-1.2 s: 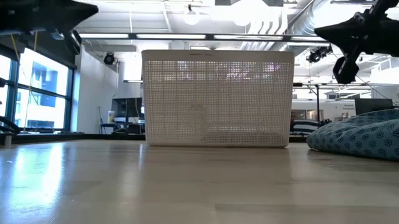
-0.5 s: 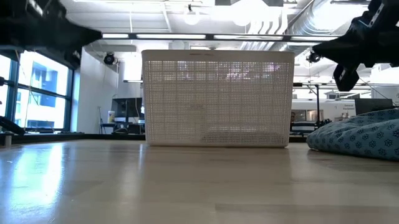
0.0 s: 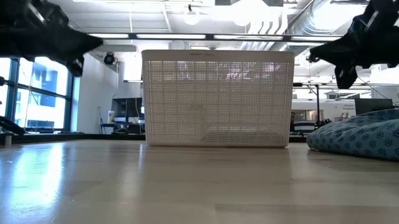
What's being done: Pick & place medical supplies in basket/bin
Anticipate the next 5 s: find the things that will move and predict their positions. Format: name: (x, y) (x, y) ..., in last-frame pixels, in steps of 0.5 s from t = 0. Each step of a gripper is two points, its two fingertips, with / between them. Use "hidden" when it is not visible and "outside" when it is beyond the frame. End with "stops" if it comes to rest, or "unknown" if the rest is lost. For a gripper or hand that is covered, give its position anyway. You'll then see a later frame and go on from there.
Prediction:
robot's left gripper: (104, 43)/(103, 42) (108, 61)/(108, 59) stops
robot's right gripper: (311, 52)/(311, 52) (309, 61)/(309, 61) (310, 60)/(310, 60) (310, 53)/(310, 53) (326, 43)/(326, 44) (315, 52)/(315, 52) stops

